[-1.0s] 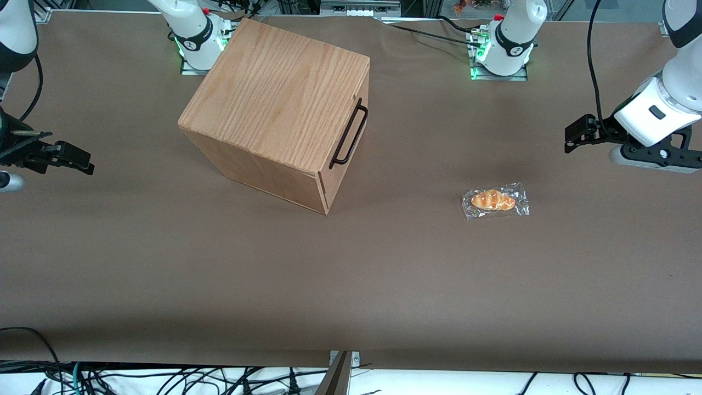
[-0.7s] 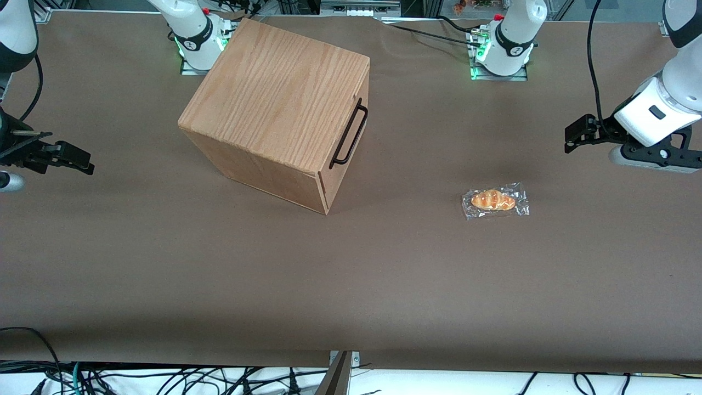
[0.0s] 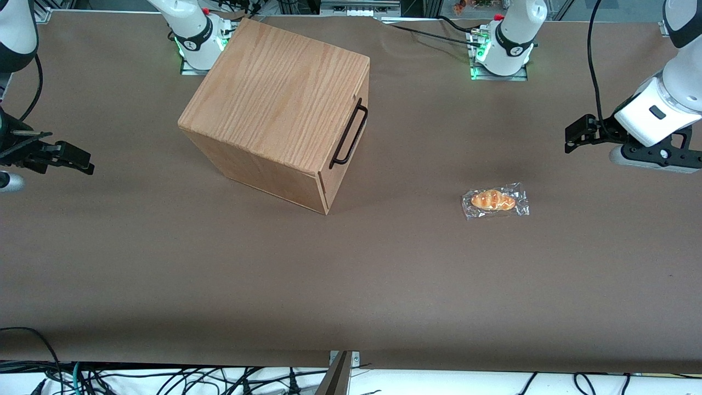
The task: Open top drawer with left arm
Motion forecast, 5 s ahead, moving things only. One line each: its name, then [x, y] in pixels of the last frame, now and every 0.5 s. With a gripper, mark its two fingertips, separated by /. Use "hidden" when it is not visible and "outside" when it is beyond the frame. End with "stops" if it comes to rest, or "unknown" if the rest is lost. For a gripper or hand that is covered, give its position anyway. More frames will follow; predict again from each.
gripper: [568, 149]/[613, 155] [568, 149]/[612, 155] [568, 148]/[612, 153] [535, 143]/[576, 152] [455, 138]/[492, 148] [380, 135]/[416, 147] [357, 134]/[389, 147] [349, 135]/[380, 148] [353, 137]/[383, 151] [355, 138]/[385, 152] [364, 142]/[394, 157]

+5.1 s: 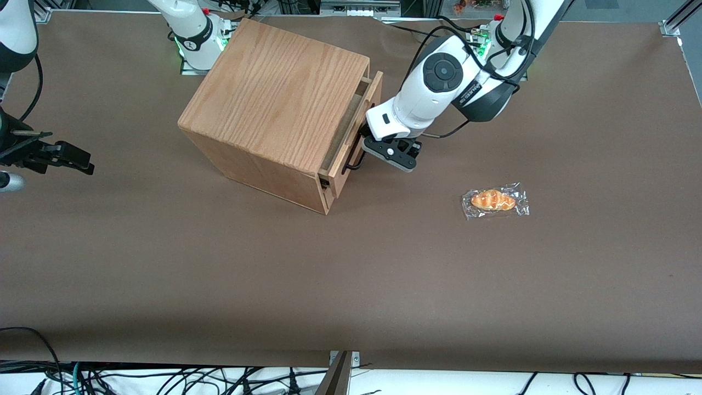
wooden top drawer with black handle: [305, 115] [325, 124] [342, 132] [349, 135] [361, 139] stops
gripper: [366, 143]/[396, 158] [386, 151]/[415, 167] [403, 160]/[432, 177] [410, 162]/[439, 179] [421, 166]/[450, 182] [416, 160]/[443, 176] [438, 154]/[469, 171] [511, 157]/[550, 171] [578, 150]/[623, 158] [588, 141]/[636, 148] [582, 147]/[628, 154]

